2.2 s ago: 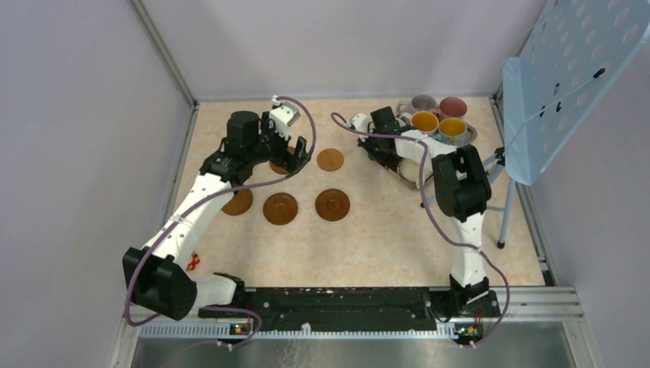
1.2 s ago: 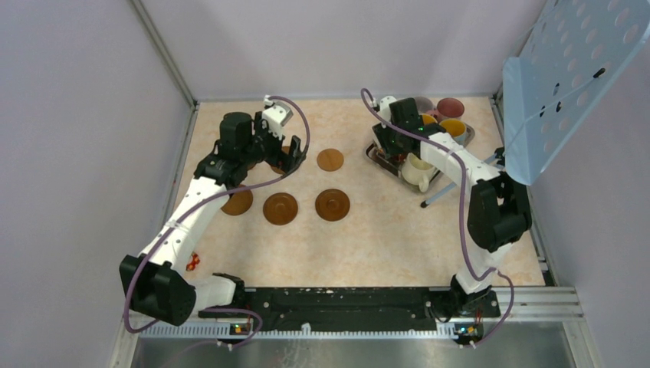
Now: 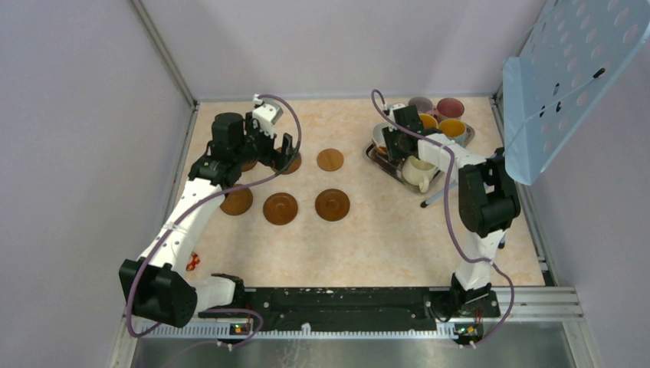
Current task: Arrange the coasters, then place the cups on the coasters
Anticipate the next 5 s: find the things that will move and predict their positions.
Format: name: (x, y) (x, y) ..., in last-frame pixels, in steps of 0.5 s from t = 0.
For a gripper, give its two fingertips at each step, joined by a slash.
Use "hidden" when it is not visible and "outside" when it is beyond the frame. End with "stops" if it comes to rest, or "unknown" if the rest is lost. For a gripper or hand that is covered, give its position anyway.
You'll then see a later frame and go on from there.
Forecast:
red cup with white interior: (386, 139) (386, 138) (378, 140) (365, 138) (323, 121) (268, 121) (244, 132) (241, 136) (239, 140) (238, 143) (238, 146)
robot's left gripper: (273, 139)/(297, 153) (260, 138)/(285, 149) (252, 141)/(277, 149) (243, 141)/(268, 146) (219, 135)/(244, 133) (203, 137)/(227, 130) (200, 138)/(222, 129) stops
robot's right gripper: (391, 155)/(400, 152) (394, 154)/(397, 153) (390, 154)/(394, 153) (375, 151)/(378, 150) (328, 120)/(332, 119) (281, 139)/(284, 137) (256, 146)/(259, 143) (254, 151)/(257, 148) (252, 156)/(255, 154) stops

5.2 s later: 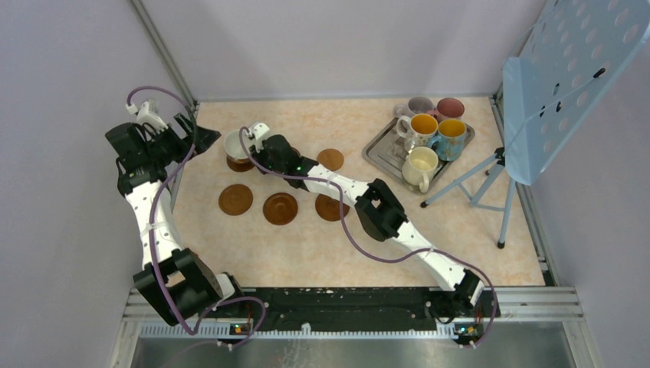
robot's left gripper: (200, 142)/(218, 132) (201, 143)/(218, 133) (201, 143)/(218, 134) (201, 144)/(218, 134) (202, 144)/(218, 134) (205, 147)/(222, 140) (208, 151)/(226, 147) (214, 153)/(233, 151) stops
robot's right gripper: (252, 161)/(254, 159) (250, 161)/(254, 158) (247, 160)/(252, 156) (245, 161)/(252, 156) (244, 164)/(252, 158) (251, 156)/(266, 144) (330, 137)/(346, 129) (389, 169)/(403, 164) (415, 174)/(430, 172) (416, 181)/(430, 180) (415, 182)/(426, 181)

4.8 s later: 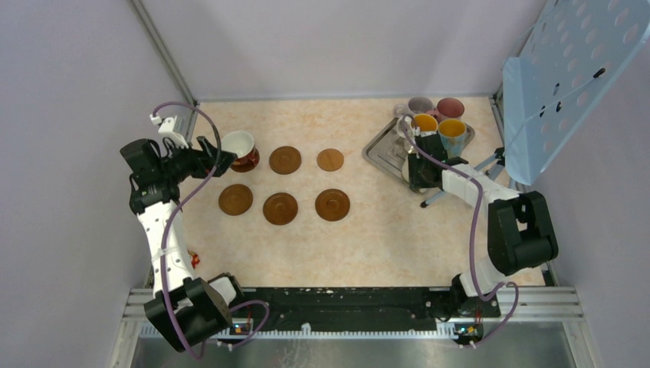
cream mug: (418, 166) (417, 166) (413, 165) (396, 161) (329, 162) (273, 184) (242, 186) (237, 190) (235, 190) (231, 190) (229, 193)
robot's left gripper: (215, 154)/(236, 154) (215, 154)/(236, 154) (215, 154)/(236, 154) (215, 154)/(236, 153) (214, 153)/(234, 151) (201, 143)/(222, 136) (194, 146)/(216, 136) (192, 146)/(214, 136) stops
robot's right gripper: (415, 183)/(427, 182) (417, 182)/(424, 182) (417, 181)/(421, 181) (407, 176)/(411, 176) (340, 172)/(343, 169) (278, 199)/(281, 195) (250, 194)/(253, 191) (248, 201)/(251, 198) (245, 197)/(248, 194) (246, 202)/(248, 199) (238, 202)/(244, 195)

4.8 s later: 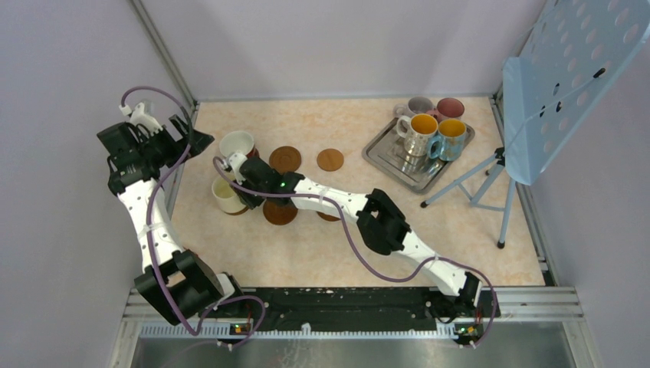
robot's left gripper: (192, 147)/(212, 137) (190, 149)/(210, 138) (190, 149)/(210, 139) (193, 152)/(214, 145) (217, 153)/(239, 153) (229, 155)/(252, 159) stops
robot's right gripper: (242, 202)/(247, 197) (236, 203)/(243, 196) (237, 209)/(246, 199) (239, 182)/(255, 168) (306, 172)/(322, 159) (379, 164)/(398, 159) (410, 147)/(428, 149) (412, 141)/(432, 143) (413, 144)/(433, 145) (416, 144)/(431, 145) (421, 148)/(428, 148)

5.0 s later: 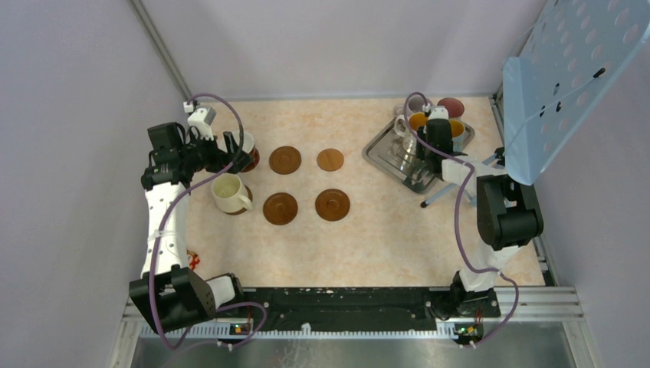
blue mug with yellow interior: (448, 138) (447, 139) (443, 144) (437, 152) (431, 161) (428, 163) stops
robot's right gripper: (420, 148)/(428, 148) (424, 149)/(426, 148) (421, 156)/(423, 156) (410, 166)/(411, 165) (406, 172)/(409, 171) (412, 174)/(428, 175) (408, 163)/(426, 165) (412, 166)/(428, 169) (423, 166)/(434, 167) (423, 164)/(435, 166) (424, 171)/(433, 172)

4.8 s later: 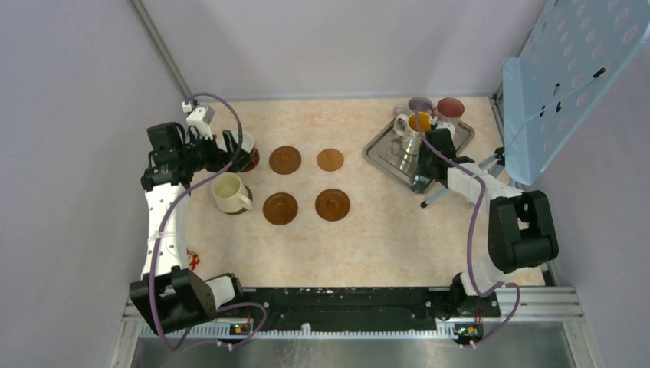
blue mug with yellow interior: (428, 163) (419, 162) (411, 161) (363, 144) (315, 134) (297, 140) (287, 144) (285, 148) stops
robot's right gripper: (423, 168)/(434, 170) (428, 173)/(433, 173) (420, 176)/(426, 176) (380, 169)/(384, 166) (328, 147)/(331, 145) (302, 152)/(306, 149) (295, 159)/(299, 156) (292, 160)/(296, 157) (289, 163)/(293, 160) (284, 161)/(291, 157) (286, 168)/(294, 163)

